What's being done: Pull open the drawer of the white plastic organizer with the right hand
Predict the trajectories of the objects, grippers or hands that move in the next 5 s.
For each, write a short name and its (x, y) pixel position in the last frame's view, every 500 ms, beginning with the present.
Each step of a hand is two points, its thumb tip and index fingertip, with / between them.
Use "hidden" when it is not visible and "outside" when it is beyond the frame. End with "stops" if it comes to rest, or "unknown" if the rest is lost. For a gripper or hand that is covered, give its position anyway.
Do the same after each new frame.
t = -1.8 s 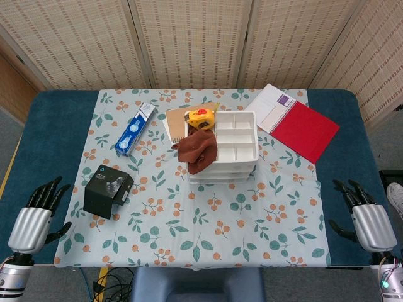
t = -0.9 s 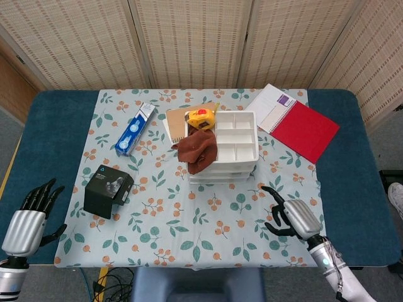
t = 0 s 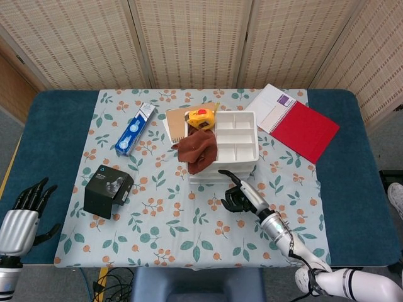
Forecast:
clear plastic drawer: (220, 153) (220, 153) (220, 153) (218, 158) (217, 163) (219, 164) (219, 164) (218, 168) (217, 180) (218, 186) (219, 187)
left robot hand: (60, 224)/(57, 186) (61, 223)/(59, 185) (62, 224)/(59, 185) (62, 224)/(60, 185) (63, 223)/(61, 185) (63, 224)/(62, 185) (65, 224)/(64, 186) stops
right robot hand: (222, 199)/(219, 171) (215, 197)/(212, 170) (213, 196)/(208, 170) (212, 201)/(206, 177) (213, 208)/(205, 183) (219, 219)/(210, 188) (234, 210)/(225, 178) (238, 207)/(228, 184) (240, 219)/(228, 199) (247, 224)/(236, 194) (245, 210)/(233, 184)

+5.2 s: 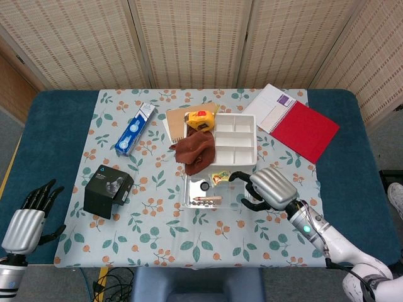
small black cap: (205, 186) (205, 186) (205, 186) hidden hidden hidden hidden (205, 184) (242, 186) (267, 199) (259, 211)
right robot hand: (242, 199)/(229, 180) (224, 194)/(210, 181) (214, 191)/(204, 181) (209, 190)/(199, 182) (207, 190)/(198, 182) (207, 189)/(199, 182) (207, 189)/(200, 182) (207, 188)/(201, 180) (244, 191)/(240, 181) (268, 204)/(264, 193) (266, 213)/(258, 198)

